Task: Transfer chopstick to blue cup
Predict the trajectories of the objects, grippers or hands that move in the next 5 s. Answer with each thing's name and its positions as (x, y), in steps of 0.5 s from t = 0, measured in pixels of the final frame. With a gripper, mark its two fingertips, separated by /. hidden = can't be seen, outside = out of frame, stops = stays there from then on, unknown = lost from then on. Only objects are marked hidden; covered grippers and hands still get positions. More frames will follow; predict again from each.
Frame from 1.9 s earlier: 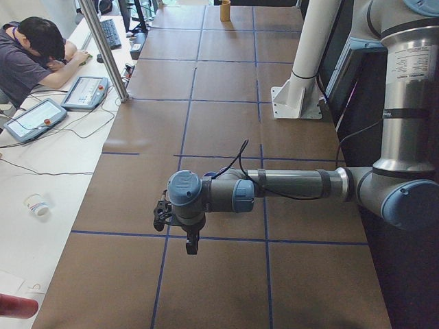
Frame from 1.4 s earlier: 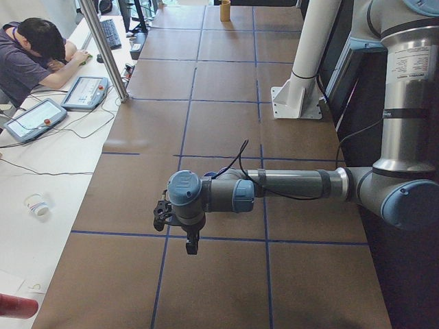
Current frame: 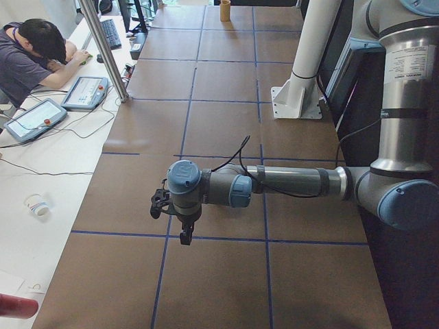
blue cup: hidden hidden (213, 185) (213, 185) (212, 185) (213, 182) (215, 166) (218, 133) (221, 101) (219, 90) (218, 90)
robot's left gripper: (190, 241)/(194, 216) (193, 208)/(196, 186) (208, 194)/(209, 175) (214, 197)/(215, 178) (216, 198)/(216, 181) (215, 194)/(215, 188) (214, 175)/(214, 174) (209, 124)/(209, 124) (225, 96)/(225, 95) (221, 91)/(221, 91) (222, 92)/(222, 92)

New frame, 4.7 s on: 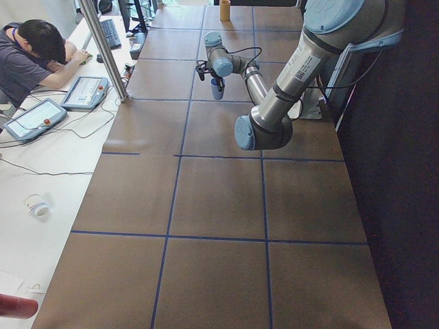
robot's left gripper: (221, 92)/(221, 91) (222, 92)/(222, 91) (222, 96)/(220, 90) (221, 97)/(217, 85) (224, 91)/(218, 78) (221, 95)/(215, 82) (212, 104)/(208, 90) (204, 116)/(202, 102) (203, 118)/(201, 103) stops

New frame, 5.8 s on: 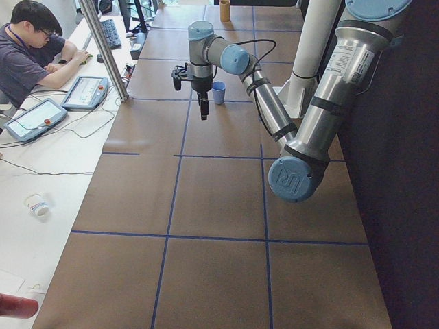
pink chopstick: hidden hidden hidden hidden hidden (204, 42) (207, 57) (210, 70) (212, 81) stops
robot's left gripper: (204, 120)/(202, 106) (204, 120)/(202, 106) (205, 124)/(203, 109) (201, 135)/(202, 120) (194, 151)/(199, 135) (188, 168)/(196, 151) (187, 174)/(194, 156) (186, 178)/(194, 161) (185, 180)/(193, 162) (185, 182)/(192, 164) (182, 196)/(189, 175)
robot's right gripper: outside outside outside outside (184, 2)/(185, 2) (191, 29)/(191, 28) (195, 52)/(195, 51) (197, 62)/(197, 61) (198, 66)/(200, 60) (197, 53)/(200, 44) (197, 24)/(197, 16)

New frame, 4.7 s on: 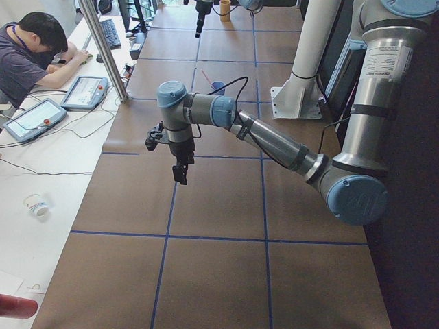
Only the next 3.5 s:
robot's left gripper: (185, 184)/(192, 165) (180, 205)/(187, 183) (178, 223)/(183, 199) (179, 236)/(185, 211) (184, 243)/(190, 218) (189, 247)/(194, 223) stops
robot's right gripper: (197, 41)/(199, 32) (199, 16)/(198, 8) (205, 8)/(202, 3) (208, 7)/(206, 1) (214, 13)/(213, 8) (215, 14)/(216, 9) (215, 9)/(216, 5) (215, 6)/(216, 2)

